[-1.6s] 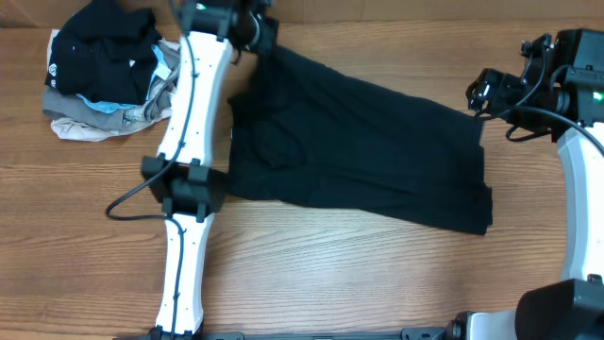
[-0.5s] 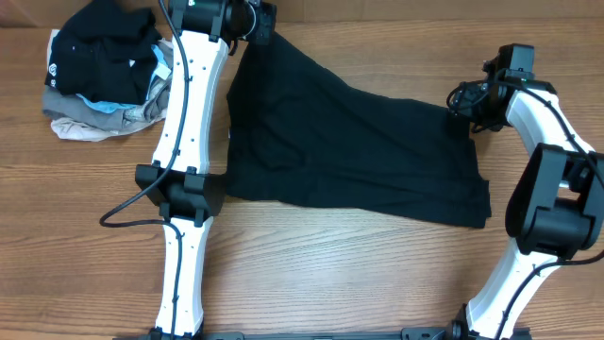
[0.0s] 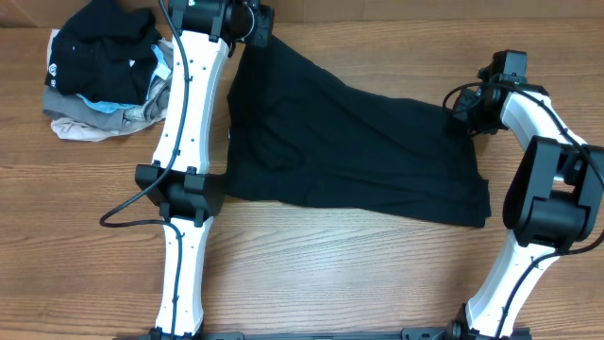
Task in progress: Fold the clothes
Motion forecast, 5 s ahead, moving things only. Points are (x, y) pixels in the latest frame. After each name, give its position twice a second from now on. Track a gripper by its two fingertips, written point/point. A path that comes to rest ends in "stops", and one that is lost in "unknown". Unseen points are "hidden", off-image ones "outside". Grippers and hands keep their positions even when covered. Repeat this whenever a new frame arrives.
black shirt: (345, 146) (349, 146) (353, 145) (353, 150) (349, 159) (348, 165) stops
robot's left gripper: (258, 27)/(259, 27) (257, 27)/(257, 27) (248, 44)/(248, 44) (240, 78)/(240, 78) (245, 79)/(245, 79) (251, 113)/(251, 113) (248, 119)/(248, 119) (249, 145)/(250, 145) (231, 168)/(244, 170) (202, 143)/(236, 146) (189, 100)/(238, 103)
robot's right gripper: (454, 115)/(465, 120) (462, 98)/(462, 98) (503, 109)/(503, 109) (513, 136)/(514, 136) (512, 151)/(512, 151) (495, 166)/(495, 166) (493, 164)/(493, 164) (492, 164)/(493, 164) (479, 159)/(502, 176) (469, 169)/(497, 188) (466, 180)/(488, 194)

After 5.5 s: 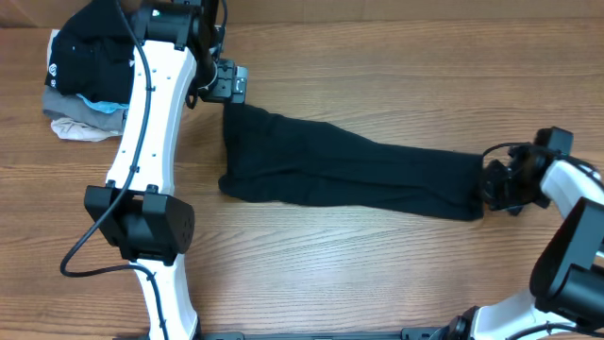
black shirt: (343, 168) (358, 167) (344, 163) (332, 161) (331, 161) (331, 161) (331, 161) (331, 161) (330, 165) (324, 167) (313, 161)
robot's left gripper: (188, 97)/(236, 100) (184, 98)/(232, 100) (184, 97)/(232, 98) (183, 95)/(233, 97) (185, 95)/(234, 96) (229, 127)/(268, 130) (242, 156)/(276, 160) (248, 153)/(280, 159) (273, 164)/(274, 165) (237, 169)/(238, 169) (229, 152)/(229, 151)
robot's right gripper: (475, 192)/(476, 193) (501, 173)/(502, 174) (423, 161)/(424, 162) (372, 157)/(381, 159) (358, 161)/(391, 168) (389, 132)/(434, 143) (403, 132)/(448, 143) (402, 129)/(448, 140) (403, 127)/(446, 138) (397, 136)/(397, 136) (345, 161)/(345, 161)

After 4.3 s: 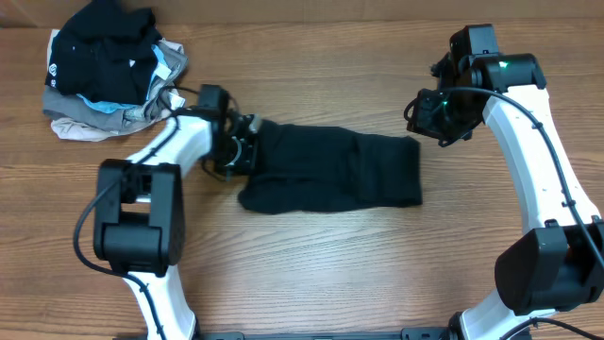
black shirt: (328, 169) (317, 163) (306, 157) (294, 151) (317, 160) (330, 159) (336, 157) (335, 157) (334, 156) (349, 164) (347, 163)
robot's left gripper: (261, 170)/(261, 170) (231, 158)/(231, 158) (222, 135)/(222, 135) (269, 127)/(270, 127) (313, 147)/(313, 147) (335, 142)/(340, 144) (335, 124)/(374, 143) (240, 60)/(285, 61) (229, 63)/(275, 64) (227, 66)/(273, 67) (227, 67)/(273, 70)
robot's right gripper: (409, 128)/(422, 132) (360, 153)/(360, 153) (348, 167)/(348, 167) (347, 172)/(347, 172) (356, 152)/(356, 152) (461, 86)/(462, 88) (463, 96)/(471, 109) (366, 142)/(388, 152) (353, 166)/(354, 167) (379, 188)/(382, 190) (395, 173)/(415, 184)

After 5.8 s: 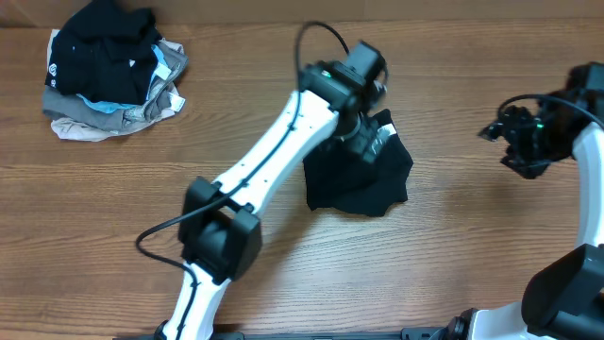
black shirt: (358, 167) (354, 165) (335, 151) (315, 134) (315, 134) (313, 132) (291, 110) (226, 58) (122, 25) (75, 26) (71, 36)
robot's left gripper: (333, 134)/(374, 153) (312, 164)/(350, 185) (272, 131)/(307, 151) (271, 81)/(310, 103) (340, 130)/(364, 166) (322, 137)/(344, 166) (317, 142)/(318, 144) (210, 21)/(213, 23) outside outside (21, 1)/(26, 2)
robot's right gripper: (480, 136)/(502, 159) (487, 137)/(509, 161) (486, 136)/(509, 161) (486, 134)/(510, 160) (486, 134)/(510, 161) (486, 135)/(510, 161) (486, 136)/(510, 161) (486, 136)/(510, 162) (484, 141)/(509, 167) (483, 143)/(508, 169) (482, 146)/(507, 172)

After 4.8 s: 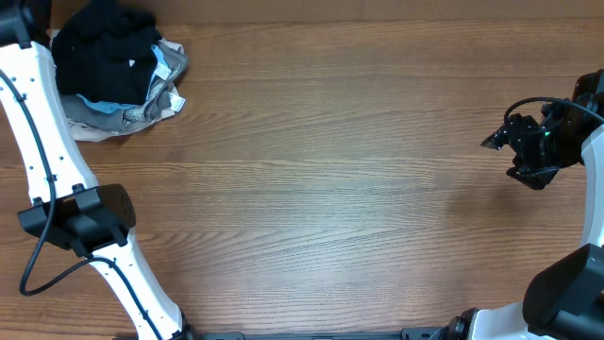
black shirt: (66, 33) (78, 40) (90, 42) (95, 38) (98, 42) (101, 45) (102, 46) (109, 49) stops
robot's left gripper: outside (55, 19)/(59, 20) (124, 33)/(151, 43) (141, 18)/(187, 31) outside (109, 61)/(109, 61) (105, 68)/(105, 68) (88, 47)/(126, 38) outside outside outside
robot's right gripper: (483, 145)/(508, 171) (482, 146)/(507, 172) (482, 145)/(507, 172) (483, 144)/(508, 170) (483, 144)/(508, 170) (479, 143)/(504, 169) (475, 143)/(500, 168) (483, 123)/(518, 155) (529, 82)/(580, 111) (549, 118)/(596, 153) (530, 142)/(597, 150)

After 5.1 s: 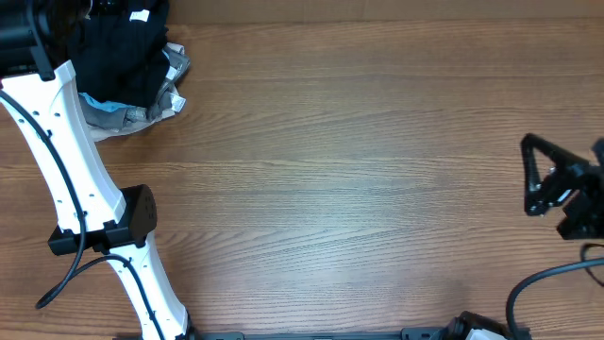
robot's left gripper: outside outside outside outside outside outside outside outside (113, 60)/(171, 62) (147, 151)/(200, 157) (158, 195)/(208, 196)
robot's right gripper: (526, 137)/(597, 139) (440, 162)/(499, 139) (419, 188)/(473, 168) (423, 191)/(476, 179) (418, 198)/(468, 187) stops

